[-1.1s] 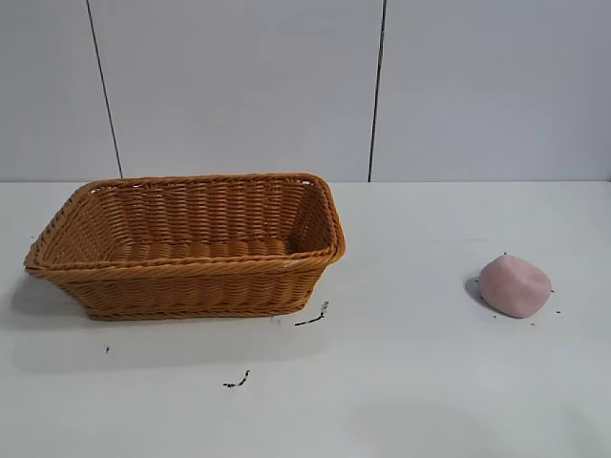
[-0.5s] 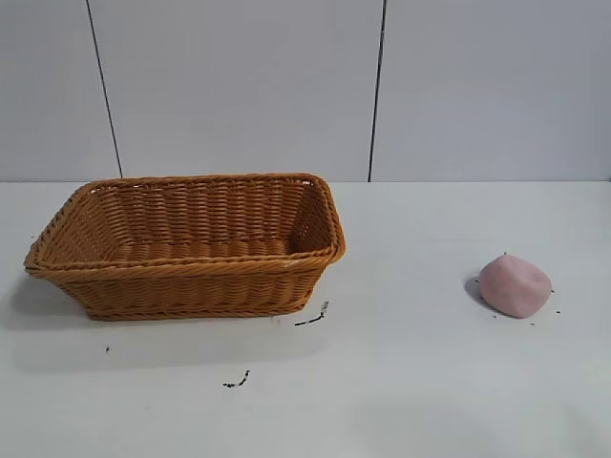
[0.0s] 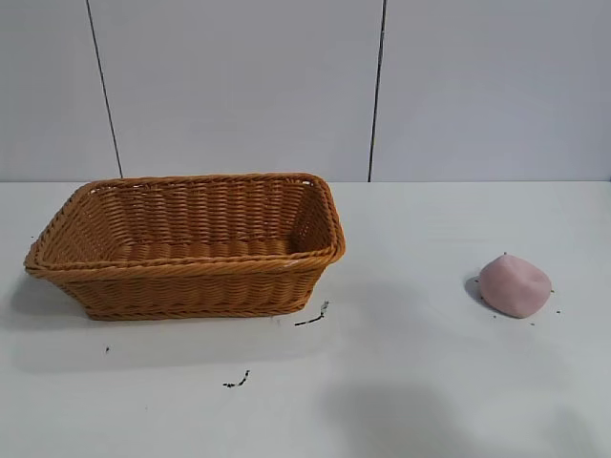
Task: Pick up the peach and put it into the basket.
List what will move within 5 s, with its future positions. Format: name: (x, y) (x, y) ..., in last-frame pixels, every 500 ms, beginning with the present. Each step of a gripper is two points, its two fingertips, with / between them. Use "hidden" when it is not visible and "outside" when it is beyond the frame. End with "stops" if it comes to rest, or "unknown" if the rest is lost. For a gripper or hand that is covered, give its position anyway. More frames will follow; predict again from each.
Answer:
pink peach: (515, 285) (515, 285) (515, 285) (515, 285) (515, 285) (520, 277) (523, 241) (477, 102) (313, 110) (228, 205) (213, 244)
black robot gripper: outside (572, 191)/(609, 195) (550, 208)/(609, 212) (508, 213)/(600, 216) (486, 264)/(578, 268) (498, 285)/(561, 281) (519, 251)/(544, 234) (471, 112)/(500, 93) (308, 121)/(332, 104) (222, 210)/(249, 193) (194, 184)/(268, 167)

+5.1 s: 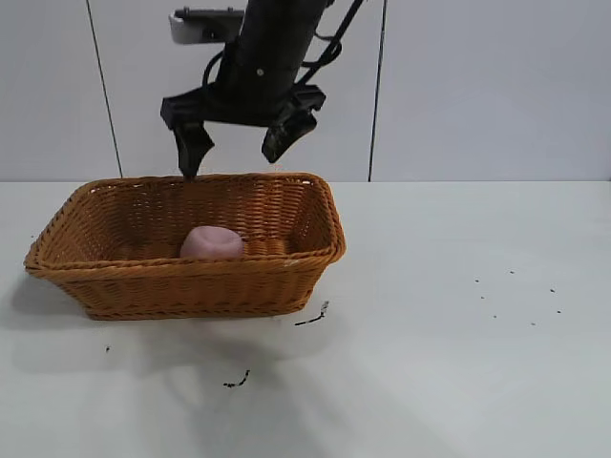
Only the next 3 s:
black robot gripper: (190, 179)/(271, 162) (347, 120)/(420, 115) (426, 81)/(501, 78) (505, 43)/(582, 42) outside outside outside

